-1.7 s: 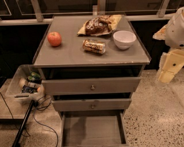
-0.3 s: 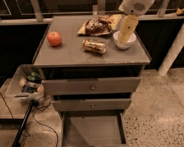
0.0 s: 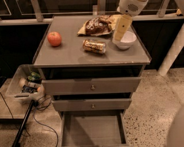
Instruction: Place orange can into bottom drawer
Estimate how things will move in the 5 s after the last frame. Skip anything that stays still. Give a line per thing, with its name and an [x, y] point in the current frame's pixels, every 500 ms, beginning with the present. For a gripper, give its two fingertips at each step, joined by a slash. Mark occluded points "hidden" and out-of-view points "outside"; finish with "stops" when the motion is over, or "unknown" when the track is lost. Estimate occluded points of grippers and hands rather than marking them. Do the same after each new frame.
robot gripper with yellow fingers: [115, 42]/[114, 25] [112, 45]/[110, 26] [111, 46]/[109, 27] [103, 49]/[102, 29] [98, 55]/[99, 35] [96, 61]/[98, 40] [94, 60]/[95, 39] [89, 58]/[91, 38] [89, 59]/[91, 38] [90, 59]/[92, 40] [91, 56]/[94, 43]

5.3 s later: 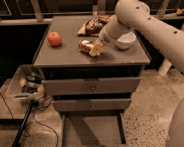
orange soda can: [90, 48] [89, 48] [88, 48] [92, 48] [98, 49] [110, 62] [115, 66] [104, 83] [97, 98] [95, 107] [95, 107]
robot gripper with yellow fingers: [91, 55]/[95, 44] [91, 54]/[94, 45] [90, 54]/[93, 44] [95, 55]/[98, 44] [103, 57]/[105, 44] [115, 72]/[118, 57] [119, 77]/[123, 61] [108, 93]/[111, 77] [101, 108]/[103, 92] [98, 116]/[100, 101] [99, 116]/[101, 101]

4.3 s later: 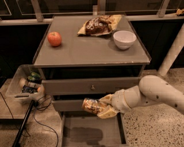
orange soda can: [95, 107] [95, 107] [96, 107] [96, 110] [94, 119] [93, 125] [95, 123] [98, 120] [97, 122] [97, 124] [97, 125]
robot gripper with yellow fingers: [98, 116]/[100, 100] [99, 116]/[100, 101] [99, 116]/[101, 102] [98, 119]/[101, 105] [96, 128]/[99, 114] [94, 133]/[98, 120] [96, 131]/[100, 119] [98, 128]/[102, 118] [97, 129]/[102, 119] [97, 131]/[102, 121] [97, 132]/[102, 123]

